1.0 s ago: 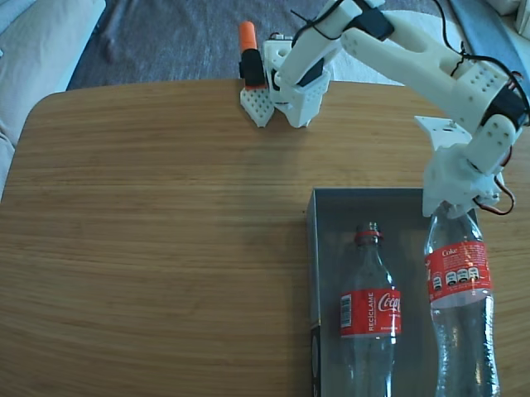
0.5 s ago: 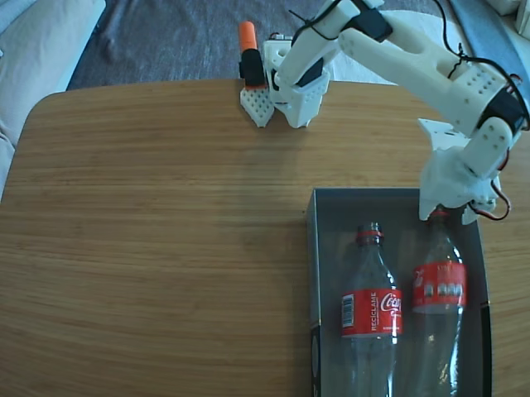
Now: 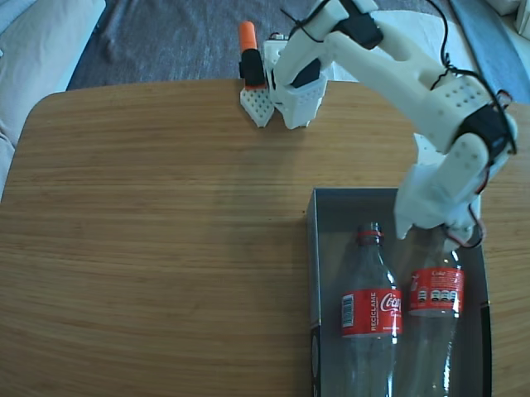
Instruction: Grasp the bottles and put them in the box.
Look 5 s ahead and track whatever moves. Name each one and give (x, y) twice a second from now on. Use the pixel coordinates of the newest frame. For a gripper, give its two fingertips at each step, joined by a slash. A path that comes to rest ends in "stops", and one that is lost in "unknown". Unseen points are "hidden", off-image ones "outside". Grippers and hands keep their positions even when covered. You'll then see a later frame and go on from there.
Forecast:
gripper: (407, 238)/(444, 249) (384, 250)/(414, 275) (365, 243)/(376, 271) (323, 206)/(323, 206) (300, 183)/(300, 184) (288, 182)/(288, 183) (286, 181)/(286, 181) (286, 175)/(286, 175) (287, 181)/(286, 182) (286, 188)/(286, 189) (286, 188)/(286, 188)

